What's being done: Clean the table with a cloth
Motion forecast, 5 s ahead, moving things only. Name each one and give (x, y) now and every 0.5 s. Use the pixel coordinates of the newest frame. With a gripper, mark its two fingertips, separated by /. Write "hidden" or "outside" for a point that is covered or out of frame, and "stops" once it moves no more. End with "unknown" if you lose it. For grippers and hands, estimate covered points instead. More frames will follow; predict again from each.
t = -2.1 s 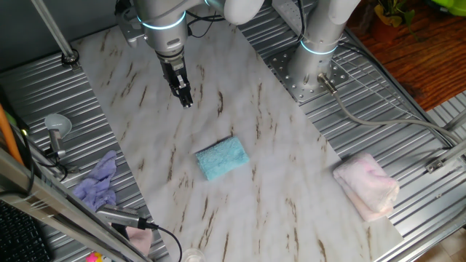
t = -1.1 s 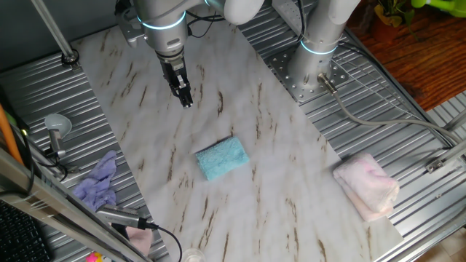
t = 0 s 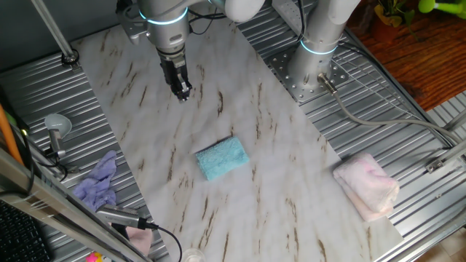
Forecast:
gripper: (182, 101)/(177, 93) (180, 97)/(180, 97) (180, 97)/(180, 97) (186, 96)/(186, 96) (187, 96)/(187, 96) (172, 93)/(172, 93) (164, 91)/(164, 91) (164, 91)/(164, 91) (166, 92)/(166, 92) (186, 106)/(186, 106) (192, 110)/(192, 110)

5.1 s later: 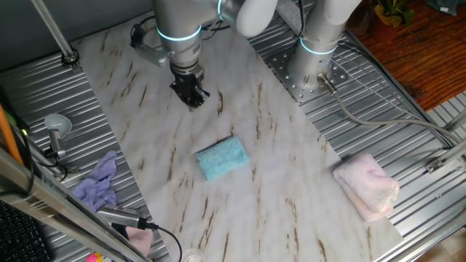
gripper: (192, 110)/(192, 110) (196, 115)/(196, 115) (209, 130)/(206, 129) (211, 131)/(206, 128) (216, 136)/(207, 130) (223, 153)/(211, 141) (223, 152)/(212, 140) (223, 155)/(212, 143) (223, 157)/(213, 146) (221, 155)/(215, 149) (217, 152)/(216, 151)

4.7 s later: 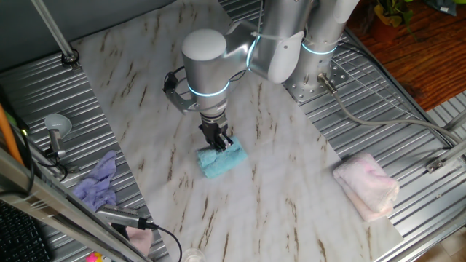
folded turquoise cloth: (222, 157) (219, 155) (215, 149) (213, 144) (213, 145) (212, 142) (207, 133) (206, 132) (205, 132) stops
gripper: (220, 154)/(216, 150) (216, 151)/(215, 150) (211, 144)/(210, 143) (209, 138)/(209, 138) (209, 139)/(209, 138) (209, 138)/(208, 138) (202, 127)/(201, 127) (200, 124)/(199, 124) stops

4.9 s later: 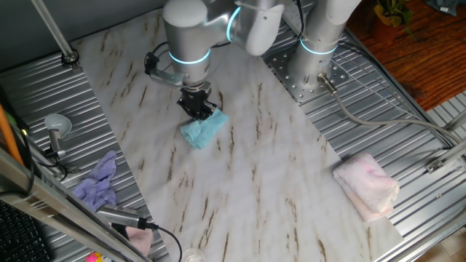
folded turquoise cloth: (204, 129) (204, 129) (198, 126) (194, 124) (191, 121) (189, 115) (188, 110) (187, 109) (186, 107) (186, 104) (186, 103)
gripper: (199, 122)/(198, 122) (199, 123)/(198, 122) (192, 120)/(191, 120) (187, 118)/(186, 118) (187, 118)/(186, 118) (185, 115)/(185, 115) (183, 104)/(182, 104) (182, 105)/(182, 105) (180, 98)/(180, 98) stops

